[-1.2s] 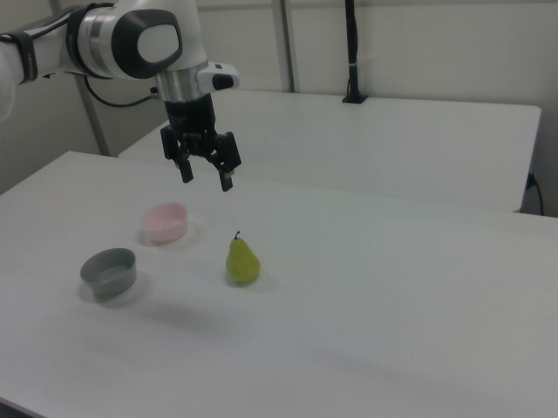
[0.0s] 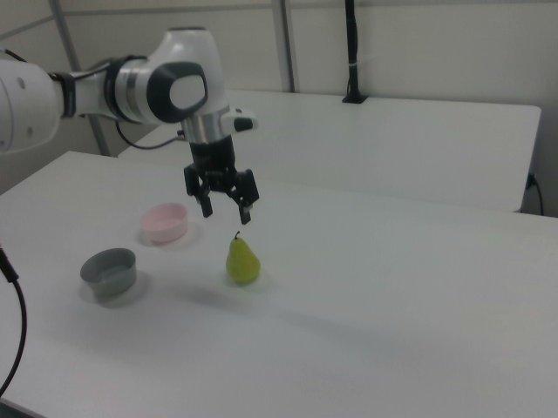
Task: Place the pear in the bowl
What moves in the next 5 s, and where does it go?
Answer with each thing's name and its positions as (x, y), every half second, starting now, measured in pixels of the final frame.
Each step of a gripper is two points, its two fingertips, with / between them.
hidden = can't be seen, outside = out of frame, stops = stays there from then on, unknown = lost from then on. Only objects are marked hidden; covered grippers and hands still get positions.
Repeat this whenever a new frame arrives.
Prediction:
green pear: (242, 262) (242, 262) (245, 249) (247, 235) (236, 219) (191, 196) (169, 190) (167, 201) (166, 212) stops
gripper: (246, 221)/(211, 215) (255, 246)/(221, 242) (257, 261)/(224, 260) (258, 262)/(231, 261) (259, 217)/(232, 215) (222, 199)/(195, 196) (167, 182)/(143, 180) (173, 205)/(150, 204) (174, 215)/(150, 214) (175, 193)/(146, 192) (180, 166)/(148, 160)

